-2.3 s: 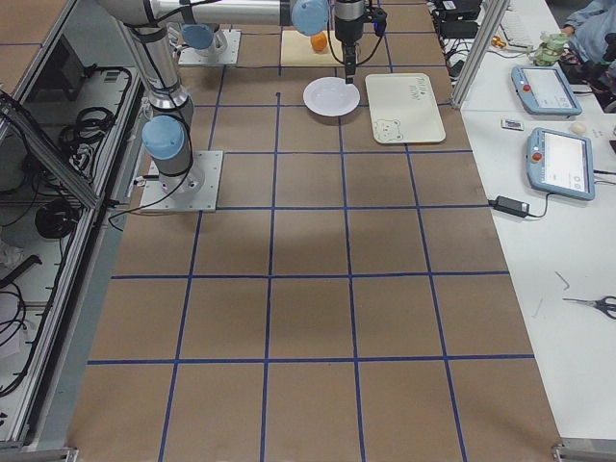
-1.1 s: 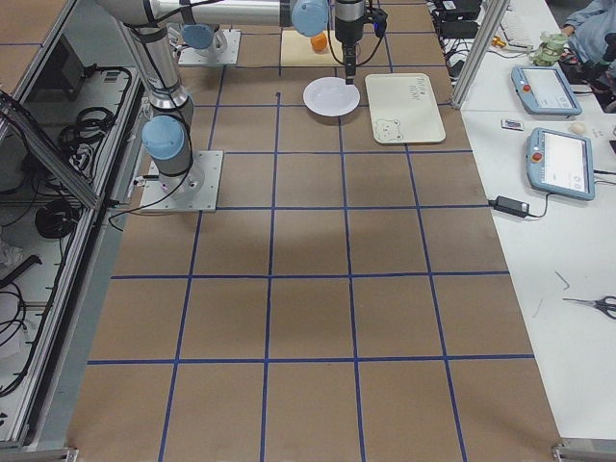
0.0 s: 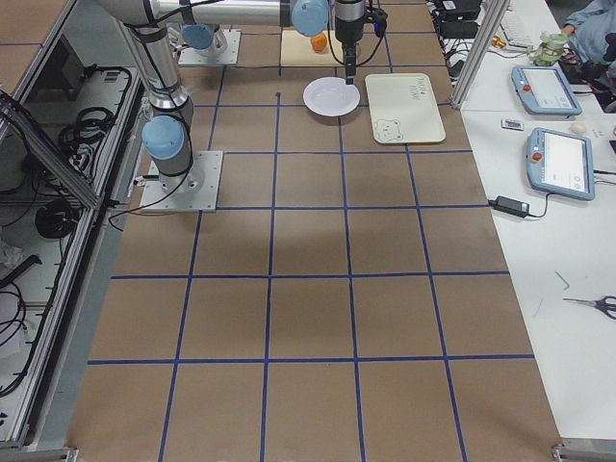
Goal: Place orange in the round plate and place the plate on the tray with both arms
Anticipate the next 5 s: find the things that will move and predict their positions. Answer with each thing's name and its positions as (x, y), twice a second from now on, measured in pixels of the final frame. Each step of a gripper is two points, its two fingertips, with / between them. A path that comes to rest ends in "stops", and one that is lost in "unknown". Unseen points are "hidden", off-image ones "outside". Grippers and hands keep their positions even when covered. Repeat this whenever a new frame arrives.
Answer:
orange: (319, 41) (319, 41) (319, 41) (319, 41) (319, 41) (319, 41) (319, 41) hidden hidden hidden (340, 74)

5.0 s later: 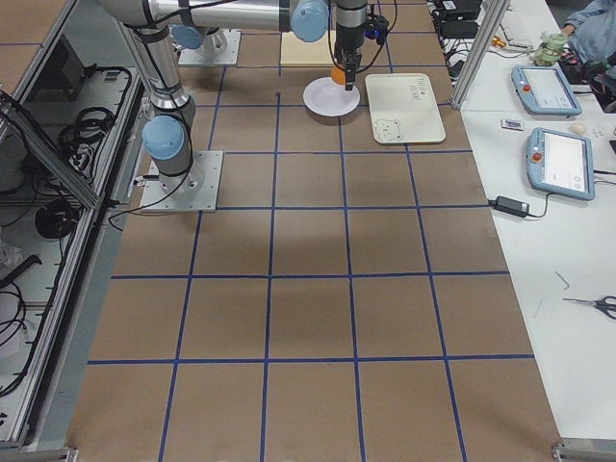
orange: (340, 74) (336, 81) (332, 89) (332, 89) (332, 89) hidden hidden hidden hidden hidden hidden
round white plate: (331, 96) (331, 96) (331, 96) (331, 96) (331, 96) (331, 96) (331, 96) (331, 96) (331, 96) (339, 93) (349, 89)
black two-finger gripper: (349, 90)/(349, 85) (350, 90)/(350, 84) (350, 90)/(350, 84) (345, 106)/(345, 100) (340, 118)/(340, 112) (336, 119)/(336, 113) (331, 121)/(331, 114) (329, 121)/(329, 115) (329, 120)/(329, 115) (335, 117)/(335, 112) (344, 113)/(344, 108)

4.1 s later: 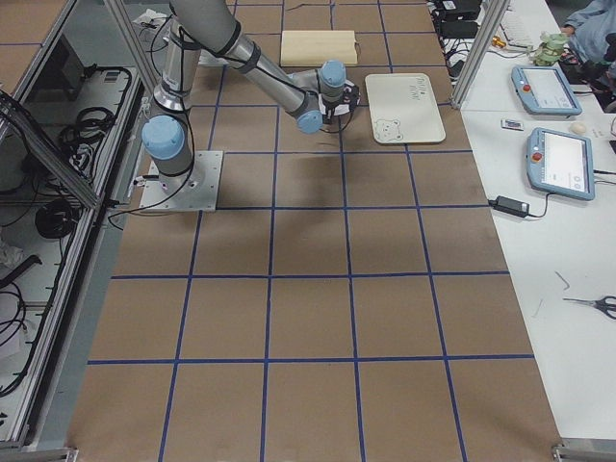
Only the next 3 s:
round white plate: (331, 96) (342, 92) (352, 88) (363, 86) (380, 92) (397, 98) (409, 103)
black two-finger gripper: (329, 120)/(329, 115) (338, 116)/(338, 110) (346, 112)/(346, 106) (356, 109)/(356, 104) (373, 116)/(373, 111) (391, 124)/(391, 118) (403, 129)/(403, 123)

